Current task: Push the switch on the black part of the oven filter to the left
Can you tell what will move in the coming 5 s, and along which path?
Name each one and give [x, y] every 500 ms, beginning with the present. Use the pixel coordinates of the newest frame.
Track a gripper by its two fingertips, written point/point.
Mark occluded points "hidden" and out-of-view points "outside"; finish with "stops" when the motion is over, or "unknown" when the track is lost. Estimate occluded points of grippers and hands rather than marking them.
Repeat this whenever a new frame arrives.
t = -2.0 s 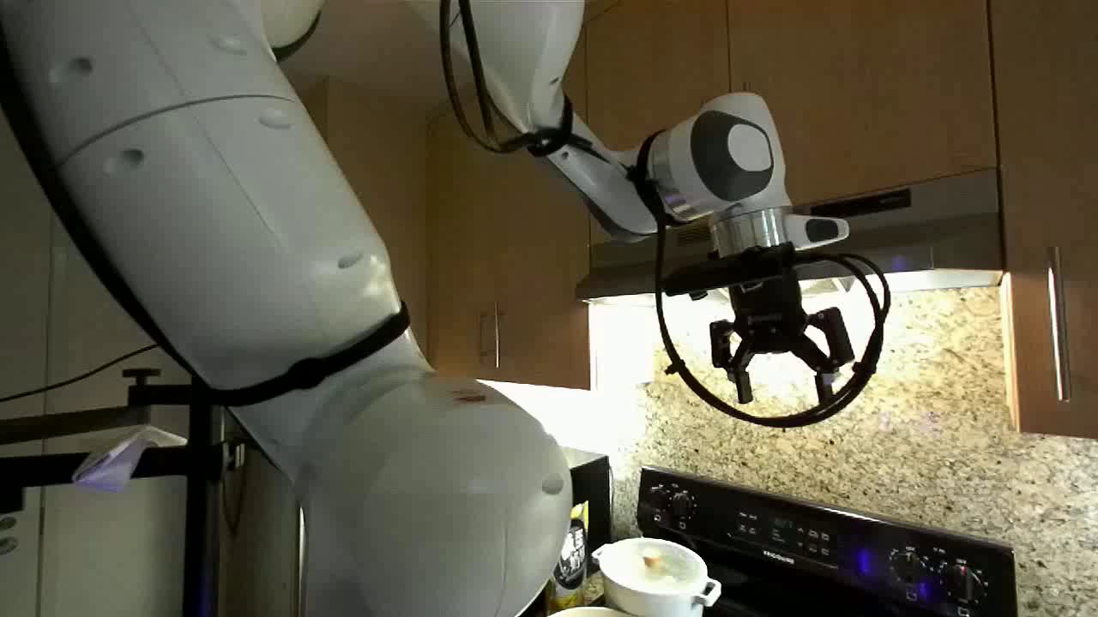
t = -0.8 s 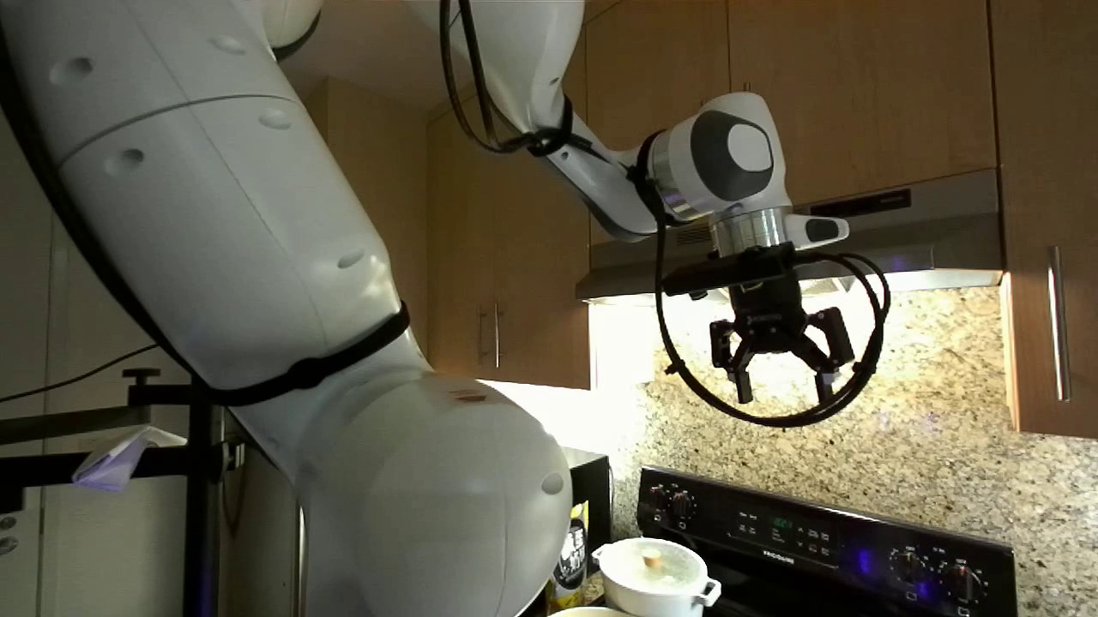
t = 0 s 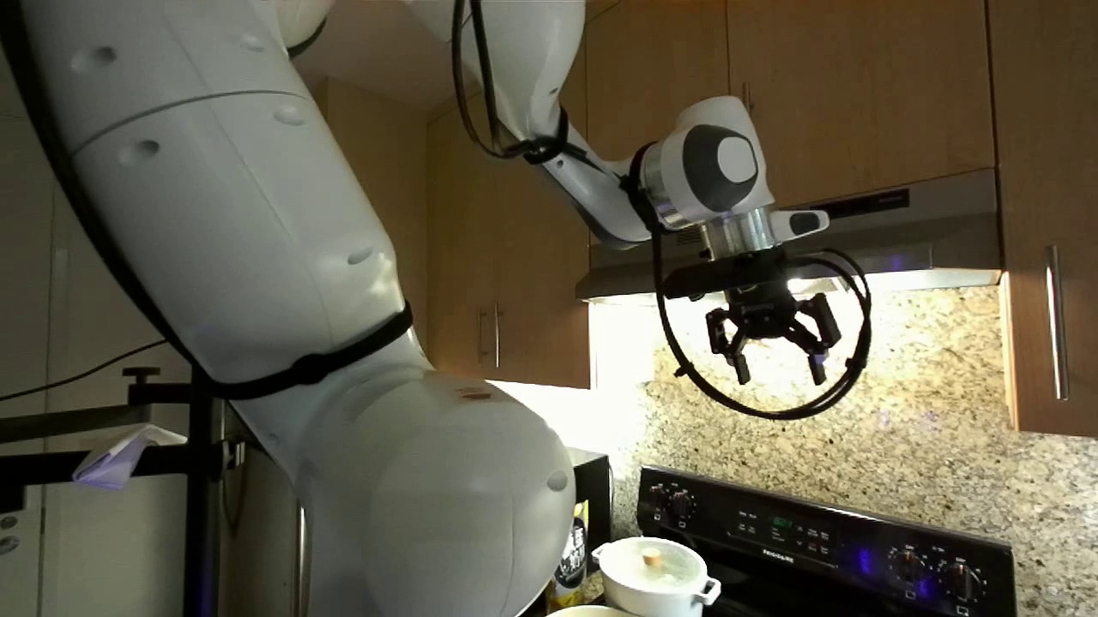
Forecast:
gripper: [815, 383]/[747, 383] [718, 345]/[671, 354] [707, 346]/[662, 354] [705, 343]/[660, 352] [703, 309]/[659, 322] [725, 238]/[684, 260] [746, 192]/[704, 212] [781, 193]/[735, 207] [784, 209]/[737, 220] stops

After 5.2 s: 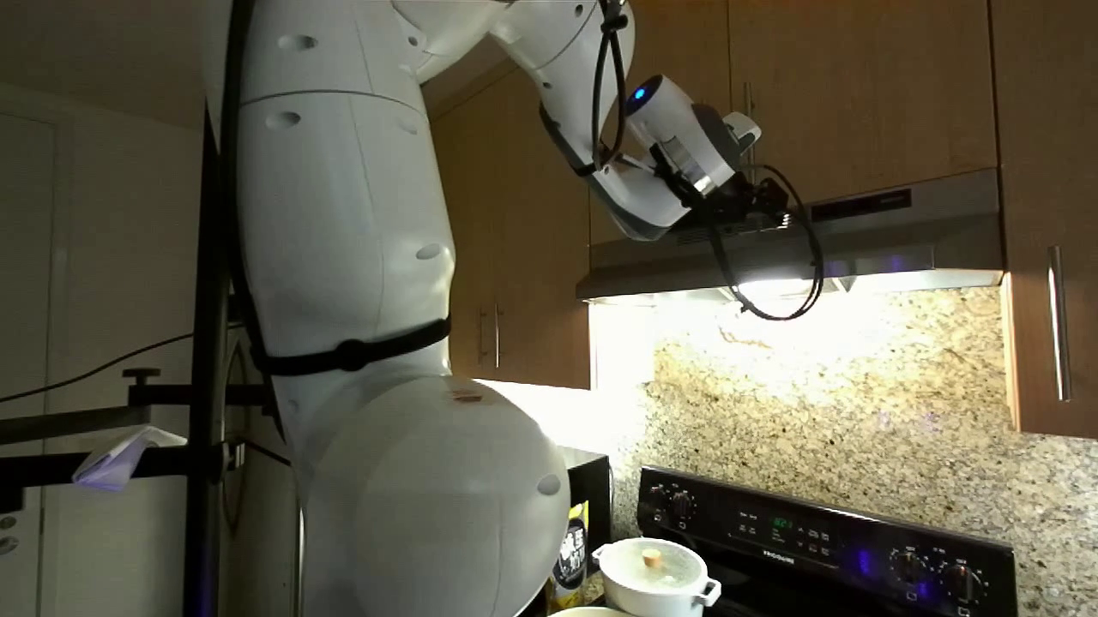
gripper: [779, 220]/[733, 226] [782, 241]/[737, 238] [835, 189]/[784, 195] [829, 198]/[779, 203] [827, 201]/[778, 205] [816, 217]/[769, 217] [827, 201]/[779, 203] [827, 205]/[779, 207] [834, 208]/[785, 210] stops

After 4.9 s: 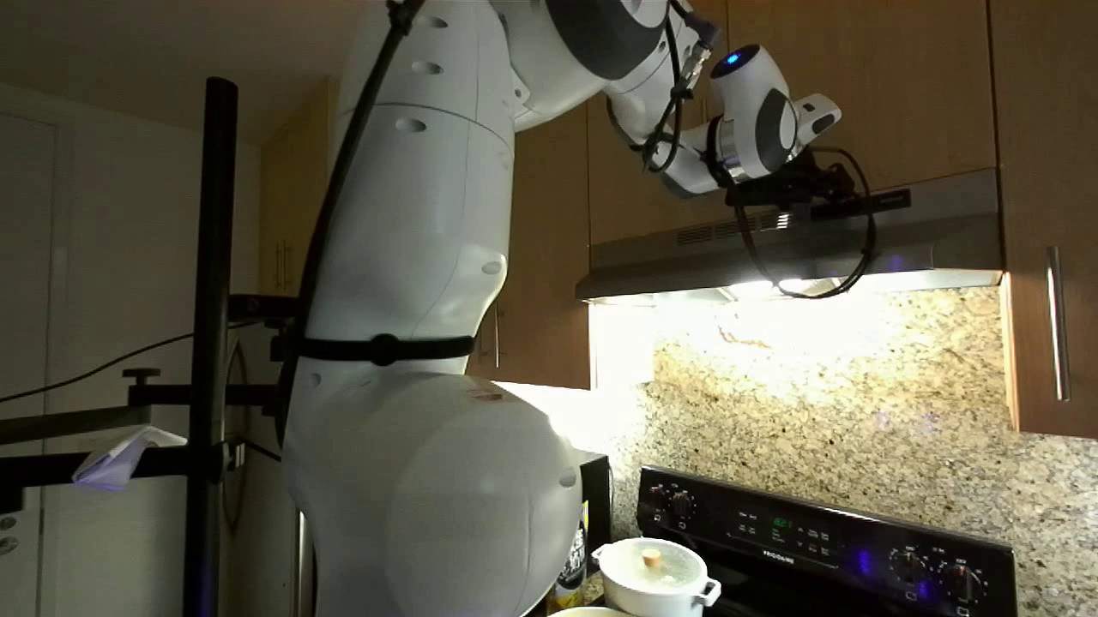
gripper: [838, 210]/[789, 211] [837, 210]/[788, 213] [836, 211]/[786, 213] [836, 210]/[785, 215] [835, 210]/[784, 216] [755, 231]/[712, 232] [766, 233]/[723, 234] [807, 202]/[760, 209] [816, 187]/[769, 202] [771, 233]/[726, 251] [709, 310]/[664, 316]

